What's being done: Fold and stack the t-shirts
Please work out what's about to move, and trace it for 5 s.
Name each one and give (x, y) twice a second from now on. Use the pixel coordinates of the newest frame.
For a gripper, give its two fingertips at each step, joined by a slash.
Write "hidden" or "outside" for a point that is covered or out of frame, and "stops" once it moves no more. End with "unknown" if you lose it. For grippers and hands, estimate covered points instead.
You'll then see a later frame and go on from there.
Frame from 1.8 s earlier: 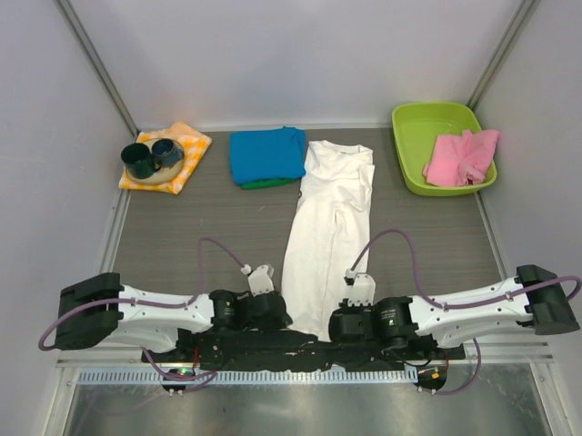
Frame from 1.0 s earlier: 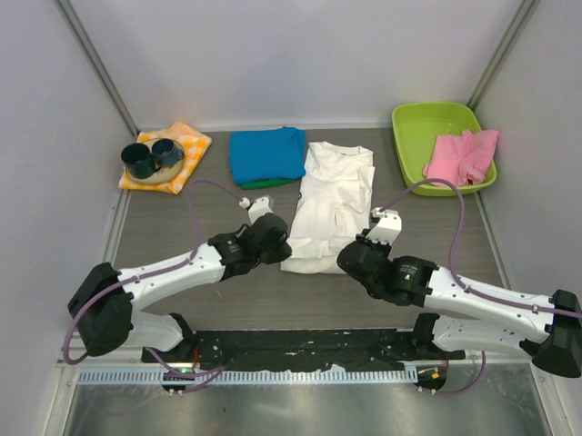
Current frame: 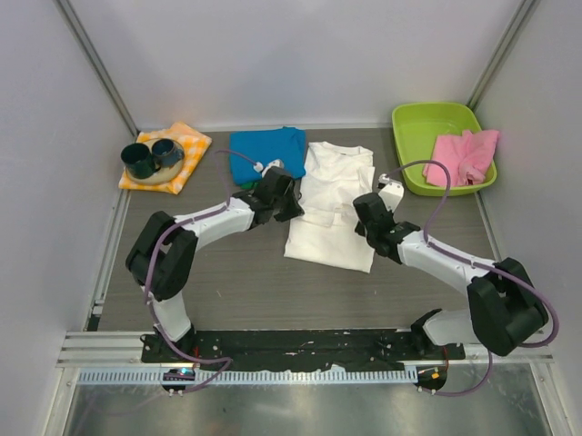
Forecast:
white t-shirt with daisy print: (334, 207) (335, 205) (335, 205) (335, 205) (335, 205) (335, 205) (335, 205) (334, 206) (334, 211) (326, 236) (316, 243)
robot's left gripper: (301, 212)/(301, 211) (297, 181)/(320, 168) (283, 192)/(306, 179) (282, 249)/(308, 241) (289, 246)/(306, 239) (294, 248)/(294, 248) (294, 248)/(294, 248) (294, 248)/(294, 248) (293, 255)/(294, 255) (290, 288)/(290, 288) (287, 296)/(287, 296)
robot's right gripper: (366, 221)/(367, 222) (350, 184)/(376, 194) (345, 175)/(374, 184) (352, 233)/(382, 241) (357, 240)/(386, 248) (364, 250)/(386, 259) (362, 258)/(382, 266) (358, 256)/(368, 260) (360, 264)/(361, 264) (359, 291)/(359, 291) (351, 292)/(351, 292)

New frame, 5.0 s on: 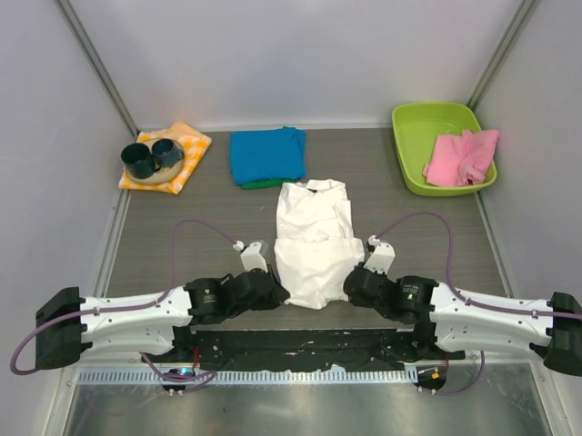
white t-shirt with daisy print: (316, 243) (314, 229) (315, 217) (315, 210) (315, 204) (315, 203) (315, 204) (315, 207) (315, 226) (316, 261) (316, 260)
robot's left gripper: (287, 293)/(288, 293) (286, 250)/(286, 250) (283, 219)/(284, 219) (281, 185)/(281, 185) (270, 185)/(293, 172) (261, 167)/(285, 152) (288, 207)/(309, 193) (290, 220)/(310, 207) (290, 243)/(310, 234) (283, 266)/(308, 260) (281, 240)/(310, 235)
robot's right gripper: (349, 289)/(349, 289) (345, 253)/(345, 253) (356, 218)/(356, 218) (350, 185)/(351, 185) (336, 171)/(360, 181) (336, 146)/(363, 157) (318, 182)/(344, 191) (314, 207)/(338, 215) (311, 233)/(336, 238) (323, 255)/(352, 259) (327, 226)/(357, 231)

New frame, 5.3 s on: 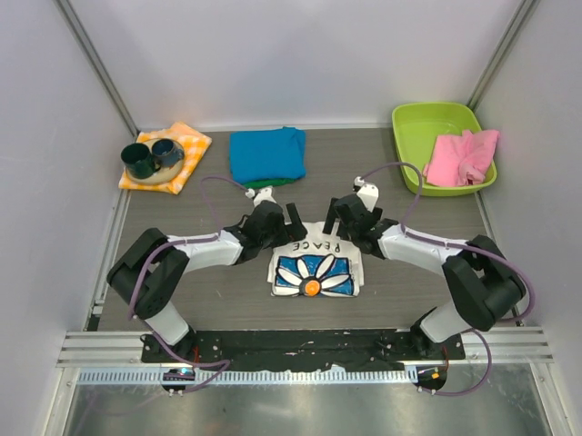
white t-shirt with daisy print: (316, 260) (314, 258) (314, 258) (314, 258) (314, 258) (314, 258) (315, 258) (317, 258) (318, 259) (325, 262) (325, 271)
robot's left gripper: (278, 237)/(305, 230) (275, 226)/(301, 219) (237, 246)/(266, 237) (218, 285)/(245, 271) (220, 289)/(247, 276) (224, 286)/(252, 273) (230, 277)/(257, 264) (237, 270)/(262, 257) (265, 266)/(284, 252) (286, 265)/(292, 247) (291, 263)/(295, 246)
robot's right gripper: (329, 225)/(358, 231) (340, 218)/(371, 223) (293, 263)/(321, 243) (300, 302)/(310, 276) (294, 313)/(299, 288) (294, 299)/(303, 275) (290, 285)/(299, 266) (293, 279)/(293, 278) (300, 271)/(300, 270) (306, 277)/(306, 276) (307, 288)/(307, 288)

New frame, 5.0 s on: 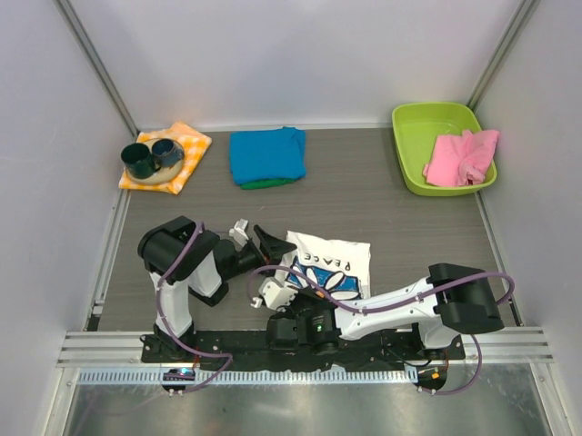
white t-shirt with daisy print: (325, 271) (322, 272) (322, 273) (323, 278) (335, 263) (345, 228) (346, 195) (325, 168) (306, 149) (290, 137) (273, 137)
robot's left gripper: (291, 263)/(296, 246) (301, 263)/(306, 247) (299, 275)/(303, 263) (301, 277)/(302, 276) (313, 263)/(313, 262) (329, 218)/(330, 217) (329, 191)/(330, 190) (312, 167)/(313, 166) (306, 143)/(307, 143) (277, 125)/(278, 124) (261, 136)/(262, 135)
robot's right gripper: (307, 289)/(307, 288) (303, 289)/(304, 288) (303, 289)/(304, 288) (304, 295)/(305, 294) (303, 296)/(330, 275) (306, 287)/(339, 270) (321, 274)/(357, 265) (374, 199)/(406, 213) (356, 202)/(385, 211) (340, 211)/(370, 218) (335, 219)/(364, 223)

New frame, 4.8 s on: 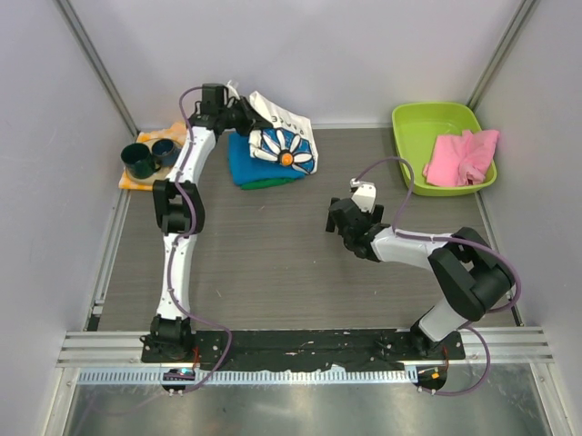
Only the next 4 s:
white t-shirt with daisy print: (283, 135) (260, 139) (249, 142) (249, 147) stops
folded blue t-shirt: (266, 155) (253, 157) (241, 159) stops
folded green t-shirt: (267, 163) (255, 165) (245, 166) stops
robot's left gripper: (270, 127)/(271, 126) (243, 136)/(244, 135) (225, 153)/(235, 135) (208, 157)/(215, 138) (190, 160)/(206, 138) (221, 157)/(242, 140) (229, 141)/(251, 127) (230, 146)/(252, 132) (202, 178)/(223, 162)
robot's right gripper: (336, 219)/(366, 224) (334, 218)/(364, 222) (334, 218)/(364, 222) (331, 220)/(360, 223) (321, 208)/(351, 210) (317, 202)/(349, 201) (317, 206)/(349, 204) (316, 213)/(347, 210) (316, 213)/(347, 211)

